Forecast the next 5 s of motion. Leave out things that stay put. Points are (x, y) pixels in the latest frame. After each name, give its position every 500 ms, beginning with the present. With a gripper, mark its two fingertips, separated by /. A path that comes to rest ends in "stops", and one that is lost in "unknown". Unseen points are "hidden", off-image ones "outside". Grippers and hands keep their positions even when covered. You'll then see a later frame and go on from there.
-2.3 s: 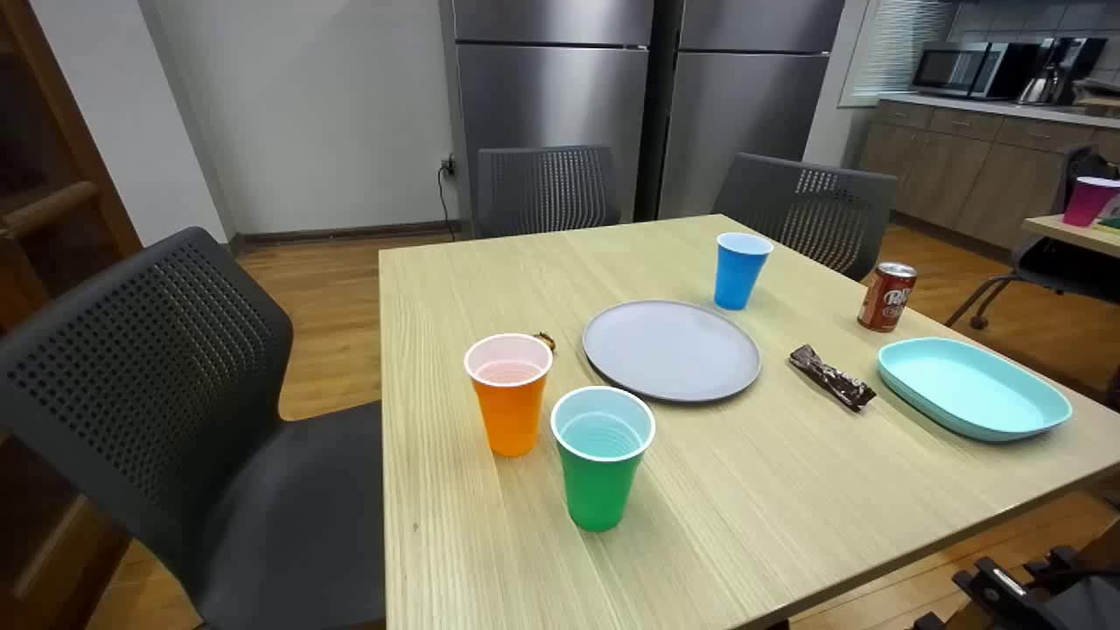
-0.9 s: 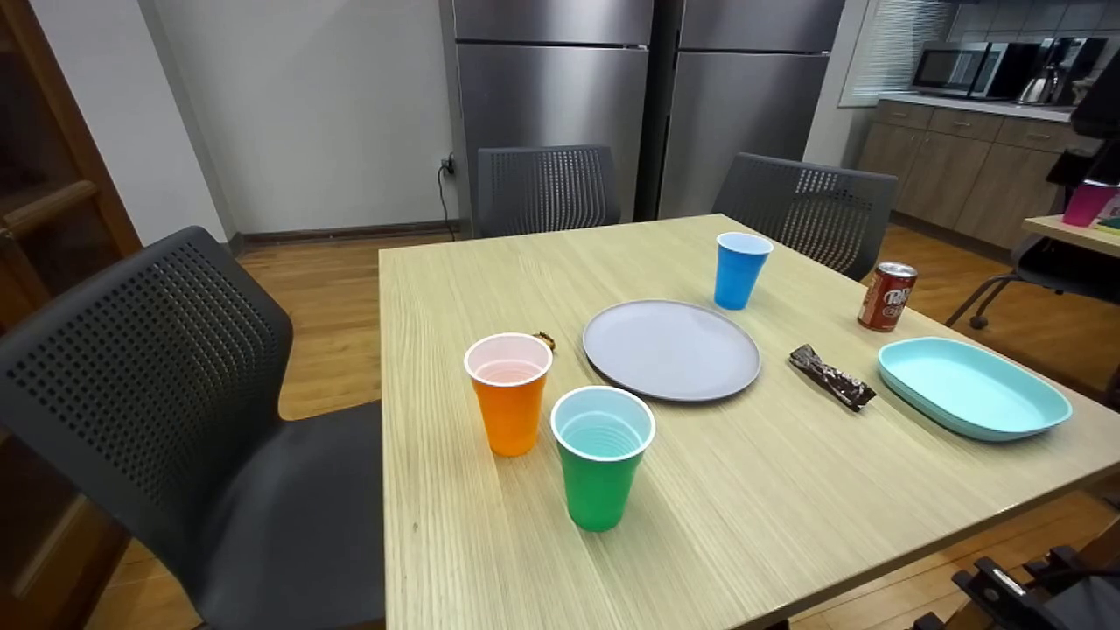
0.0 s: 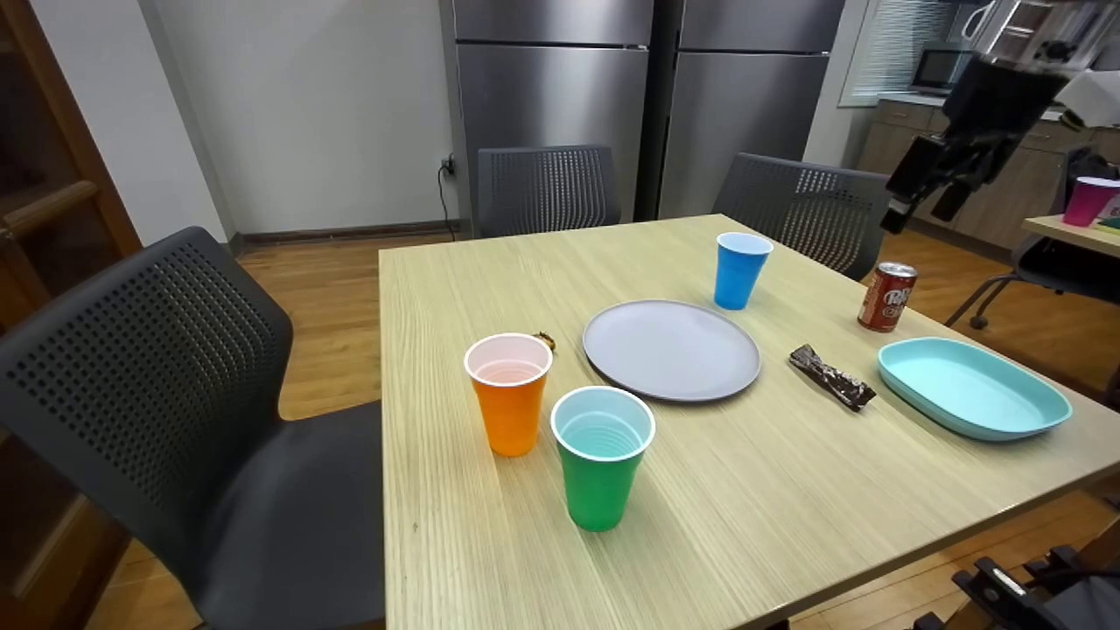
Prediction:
dark wrapped candy bar: (831, 378) (831, 378) (831, 378) (831, 378) (831, 378) (831, 378) (832, 378) (833, 376) (834, 375) (839, 369) (879, 355)
gripper: (936, 217)/(893, 231) (868, 258)/(826, 272) (858, 272)/(817, 286) (854, 286)/(814, 300) (851, 336)/(811, 351) (846, 352)/(804, 366) (840, 360)/(797, 373) (829, 369)/(800, 379) (820, 369)/(806, 374) (823, 361)/(811, 365) (853, 353)/(844, 357)

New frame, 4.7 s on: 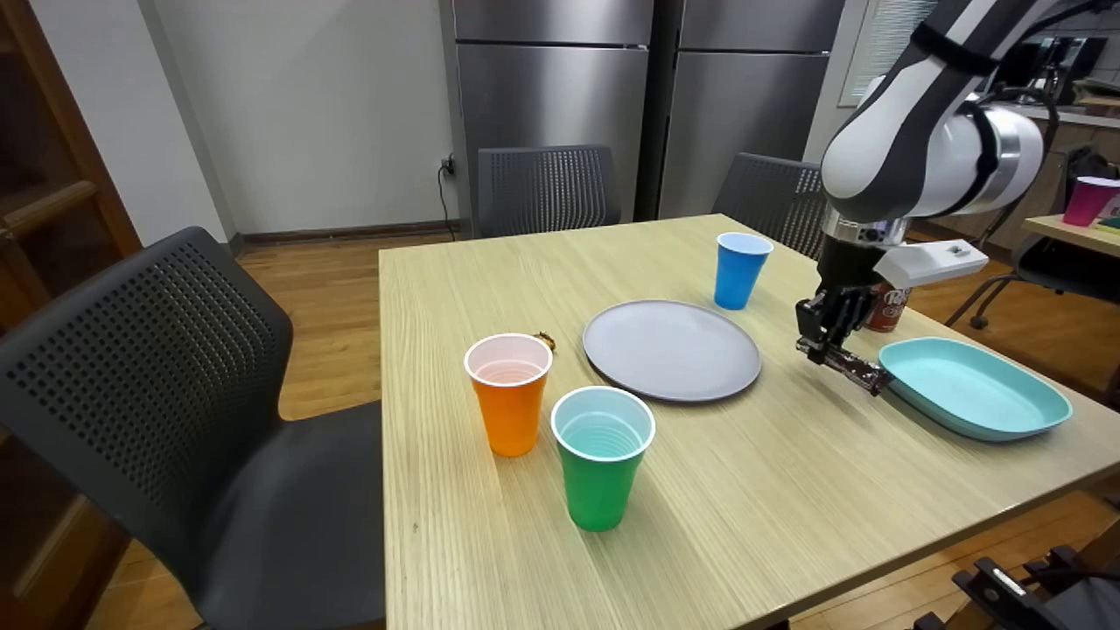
dark wrapped candy bar: (843, 364) (896, 351) (943, 340) (973, 346) (1003, 352) (992, 365) (984, 376) stops
gripper: (828, 357)/(817, 362) (873, 348)/(864, 351) (923, 338)/(913, 340) (965, 338)/(953, 339) (979, 348)/(968, 350) (977, 358)/(967, 360) (980, 355)/(961, 361) (970, 325)/(936, 335) (926, 309)/(892, 316) (886, 295)/(845, 294) (886, 299)/(844, 297)

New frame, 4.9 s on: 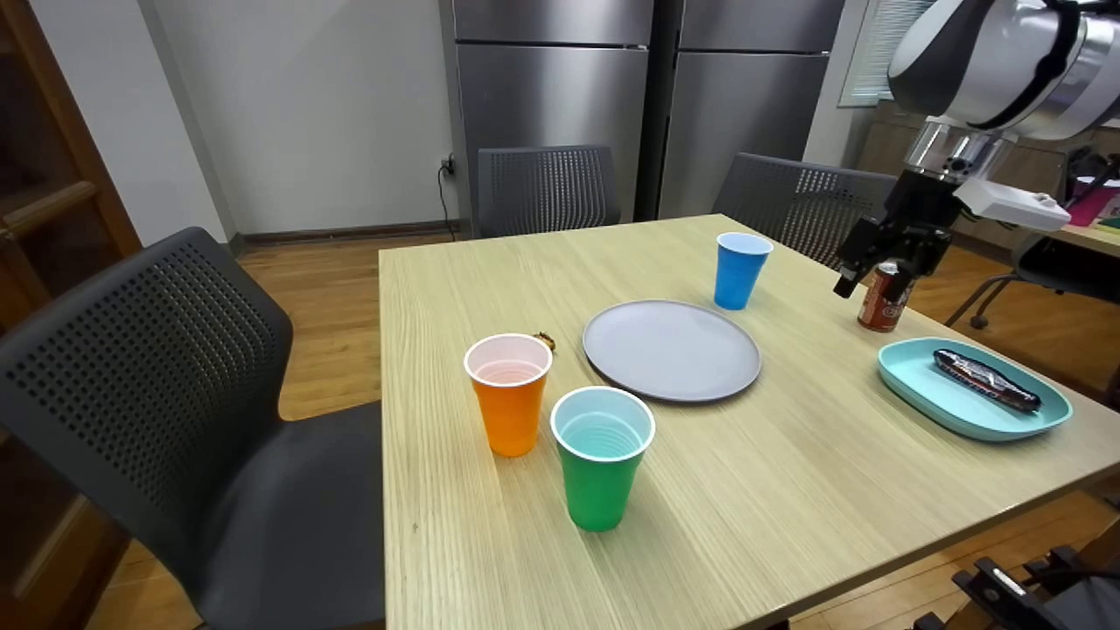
gripper: (886, 299)/(845, 297) (854, 284)/(804, 271) (809, 251)/(757, 232) (804, 240)/(752, 219) (799, 249)/(750, 228) (791, 261)/(743, 240) (790, 276)/(743, 256) (772, 278)/(752, 269) (760, 274)/(759, 273) (754, 267)/(753, 267) (756, 263)/(756, 263)

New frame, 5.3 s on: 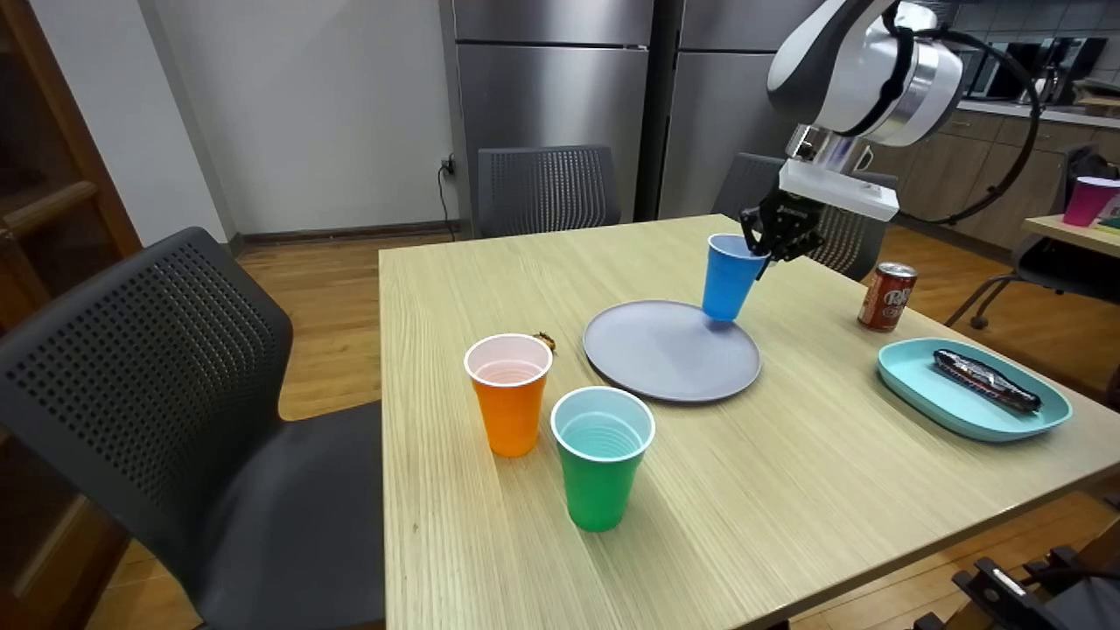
blue plastic cup: (730, 277) (721, 300) (721, 310) stops
gripper: (755, 278)/(754, 278) (746, 299)/(745, 299) (745, 307)/(744, 307) (761, 301)/(730, 298) (795, 283)/(742, 280) (816, 272)/(767, 274) (800, 296)/(754, 303) (794, 301)/(749, 309) (790, 303)/(744, 312) (737, 319)/(683, 329) (689, 335)/(624, 348)

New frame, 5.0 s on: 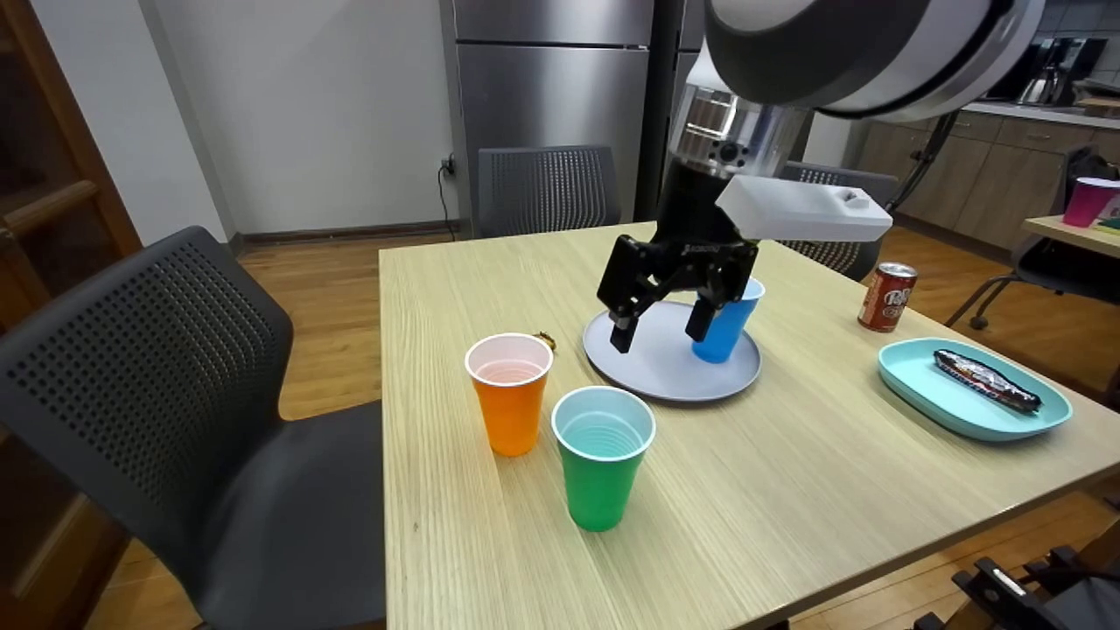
green plastic cup: (600, 457) (600, 457) (600, 457) (600, 457) (604, 451) (597, 433) (600, 392) (629, 338) (664, 305) (661, 293) (646, 285)
gripper: (689, 335)/(624, 348) (688, 354)/(620, 371) (685, 384)/(617, 406) (677, 403)/(618, 424) (650, 418)/(630, 425) (634, 415)/(631, 416) (632, 374)/(629, 374) (663, 323)/(660, 323) (704, 297)/(701, 297) (700, 288)/(697, 287) (679, 283)/(676, 282)

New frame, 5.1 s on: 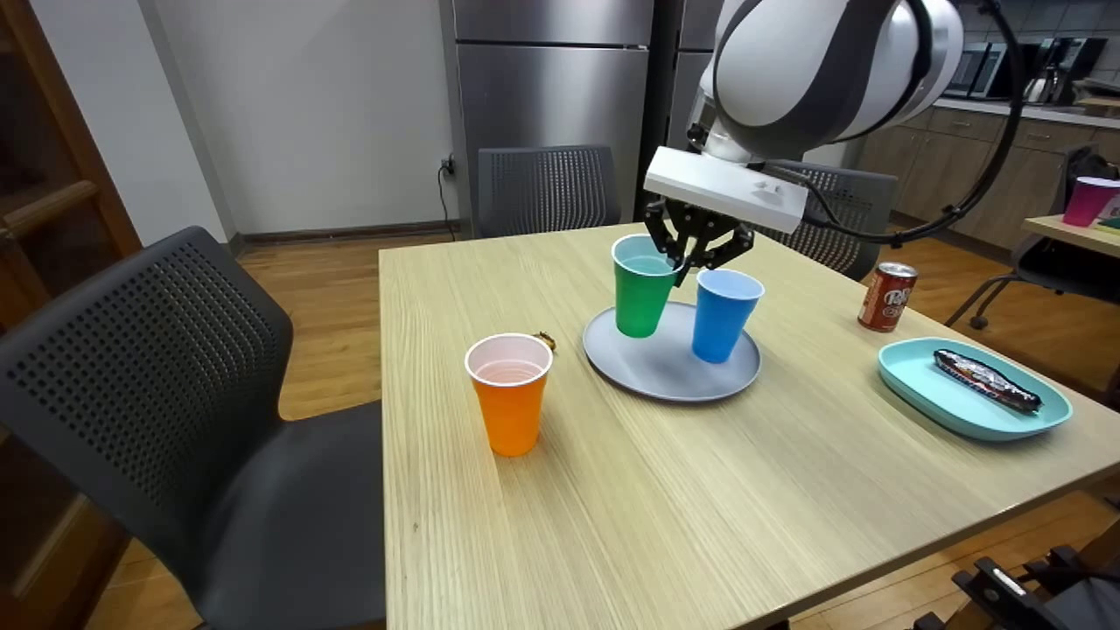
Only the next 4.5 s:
green plastic cup: (644, 283) (632, 286) (628, 290) (630, 299) (629, 309) stops
gripper: (677, 282)/(674, 281) (662, 285)/(660, 284) (657, 294)/(654, 293) (659, 301)/(657, 300) (663, 310)/(647, 303) (677, 311)/(628, 288) (674, 285)/(614, 256) (676, 285)/(607, 260) (647, 308)/(571, 288) (626, 337)/(545, 324)

